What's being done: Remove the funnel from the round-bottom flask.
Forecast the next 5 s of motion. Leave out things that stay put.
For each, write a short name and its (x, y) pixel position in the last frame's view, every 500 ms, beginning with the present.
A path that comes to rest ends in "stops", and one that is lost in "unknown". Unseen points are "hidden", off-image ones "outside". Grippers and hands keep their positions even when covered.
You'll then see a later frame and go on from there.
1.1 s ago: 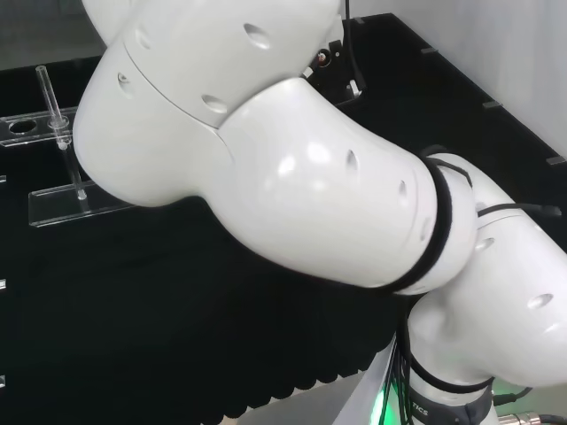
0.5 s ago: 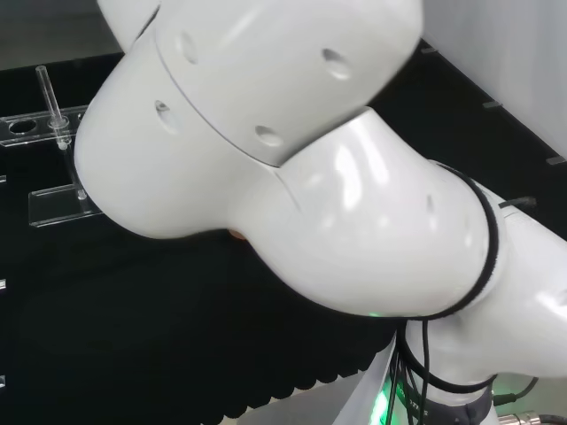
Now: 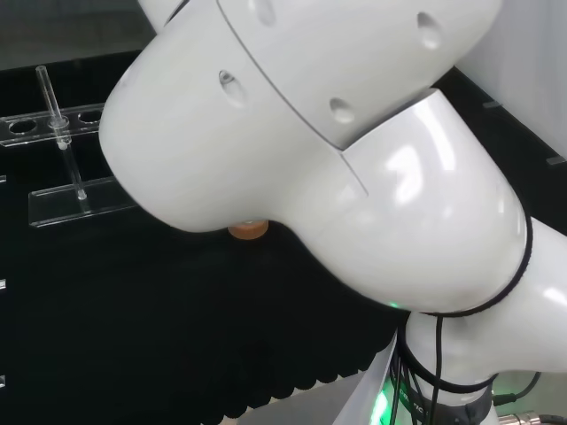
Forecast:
robot's hand: (252, 111) (230, 132) (228, 143) (226, 159) (221, 163) (225, 167) (228, 169) (234, 170) (239, 162) (235, 144) (244, 121)

